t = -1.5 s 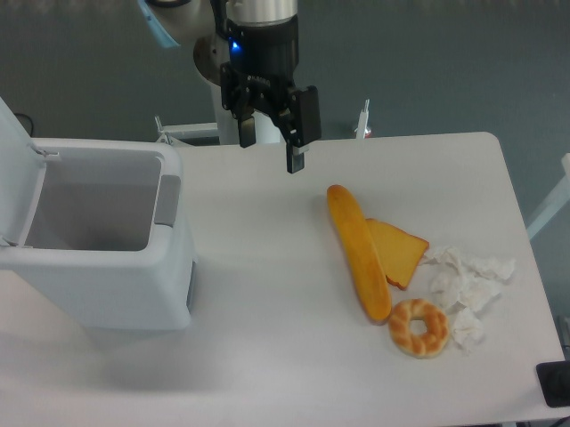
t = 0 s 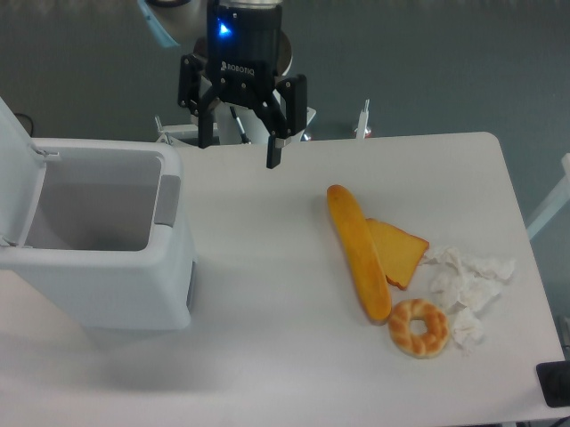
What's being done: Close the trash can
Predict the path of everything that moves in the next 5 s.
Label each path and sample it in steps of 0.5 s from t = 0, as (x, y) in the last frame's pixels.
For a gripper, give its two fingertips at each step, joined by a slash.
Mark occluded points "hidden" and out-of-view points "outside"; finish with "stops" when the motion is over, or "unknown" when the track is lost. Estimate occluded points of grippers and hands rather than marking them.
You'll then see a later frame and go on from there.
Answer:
gripper: (273, 162)/(209, 145) (252, 164)/(181, 145) (243, 162)/(168, 145) (217, 159)/(140, 141) (182, 148)/(102, 124) (141, 108)/(56, 73) (60, 75)/outside (14, 56)/outside outside outside outside

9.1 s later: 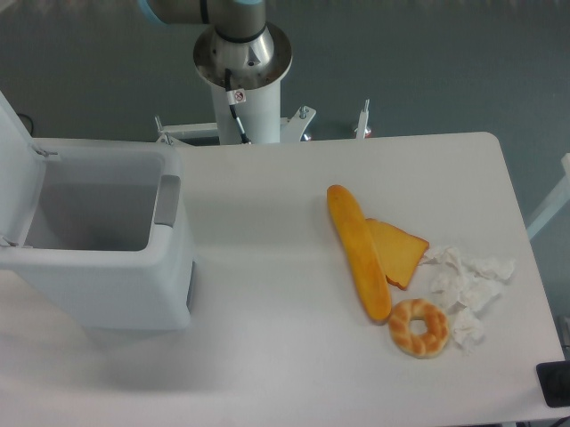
white trash can lid: (10, 167) (12, 164) (19, 164) (36, 169) (50, 175) (58, 179) (63, 182) (67, 185) (71, 188) (76, 191) (77, 193)
gripper: outside outside outside outside (23, 165)/outside (48, 175)/outside (75, 178)/(14, 142) (87, 183)/(29, 149) (98, 185)/(39, 152) (110, 187)/(50, 156) (116, 186)/(49, 160)

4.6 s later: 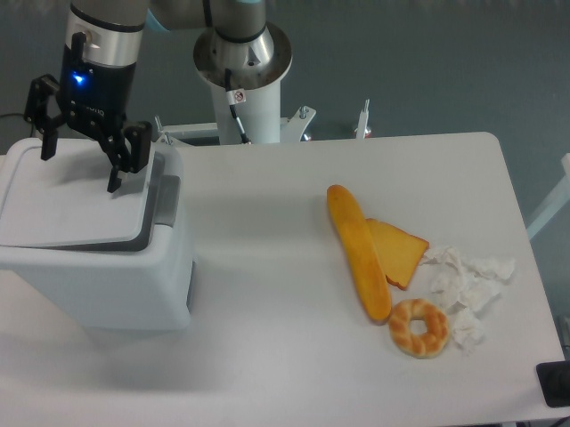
gripper: (111, 187)/(50, 157) (119, 186)/(49, 161) (123, 187)/(54, 163) (128, 191)/(59, 167) (128, 192)/(59, 169) (132, 195)/(64, 172) (131, 199)/(64, 176) (132, 202)/(66, 179) (132, 200)/(64, 176) (144, 195)/(73, 170) (183, 192)/(113, 166)

